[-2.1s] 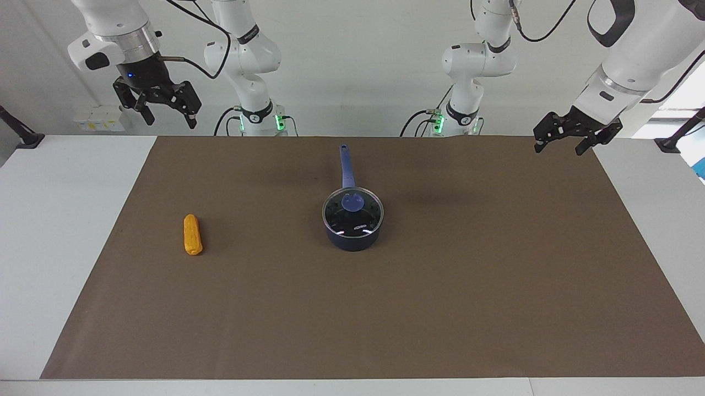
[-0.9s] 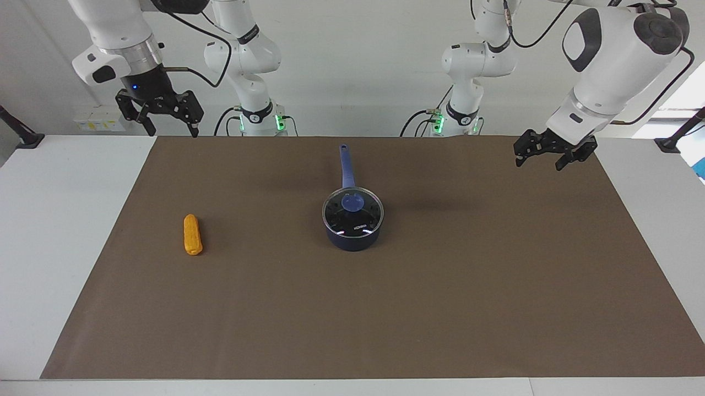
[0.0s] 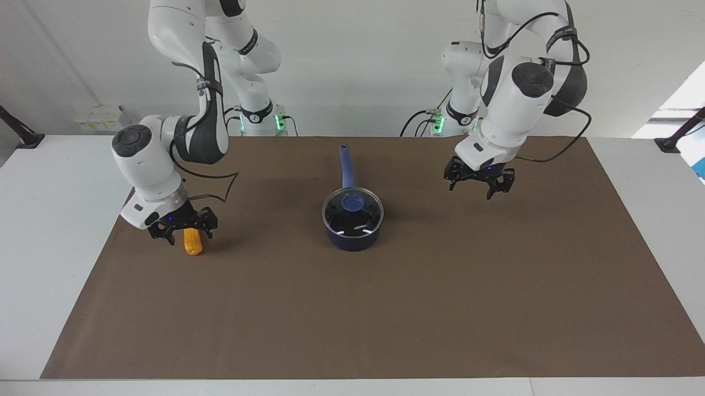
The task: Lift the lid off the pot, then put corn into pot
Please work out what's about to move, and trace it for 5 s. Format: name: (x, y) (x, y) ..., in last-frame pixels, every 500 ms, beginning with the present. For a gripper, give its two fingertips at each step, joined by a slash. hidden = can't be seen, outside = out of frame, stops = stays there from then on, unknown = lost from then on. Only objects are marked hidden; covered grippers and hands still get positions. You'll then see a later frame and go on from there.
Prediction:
yellow corn cob: (193, 234) (193, 234) (192, 235) (190, 237) (188, 239) (187, 239) (186, 235) (190, 217) (238, 193) (305, 190) (342, 199)
glass lid with blue knob: (352, 211) (352, 211) (352, 211) (352, 211) (352, 211) (353, 211) (357, 210) (381, 214) (431, 232) (469, 236) (465, 225)
robot's left gripper: (454, 188)/(488, 196) (397, 205)/(429, 210) (355, 196)/(387, 197) (335, 207)/(366, 205) (336, 210)/(367, 208) (337, 209)/(363, 207) (345, 209)/(360, 208) (370, 211)/(385, 210) (424, 230)/(440, 231) (463, 235)/(477, 237) (457, 224)/(471, 226)
robot's right gripper: (174, 241)/(209, 236) (171, 246)/(204, 239) (176, 247)/(206, 239) (186, 247)/(200, 243) (184, 248)/(198, 244) (183, 248)/(197, 244) (182, 248)/(197, 244) (179, 223)/(194, 218) (232, 200)/(248, 197) (300, 197)/(315, 195) (333, 208)/(347, 206)

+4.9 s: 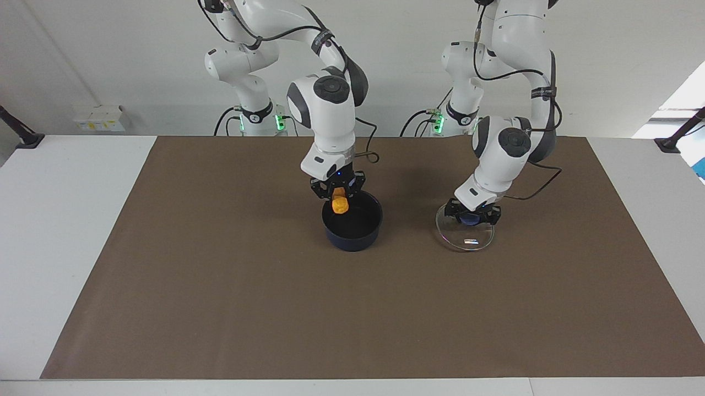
yellow corn cob: (339, 197) (352, 209) (357, 217) (356, 221) stops
robot's left gripper: (458, 224)/(472, 227) (455, 223)/(472, 226) (454, 223)/(485, 228) (483, 219)/(517, 223) (527, 210)/(562, 213) (540, 188)/(577, 191) (545, 166)/(582, 167) (545, 150)/(584, 151) stops
robot's right gripper: (332, 205)/(346, 203) (351, 218)/(365, 216) (350, 224)/(363, 222) (348, 228)/(361, 225) (333, 228)/(364, 223) (286, 201)/(322, 199) (217, 173)/(257, 172) (171, 140)/(212, 141) (155, 133)/(196, 136) (157, 131)/(198, 133) (160, 129)/(200, 131)

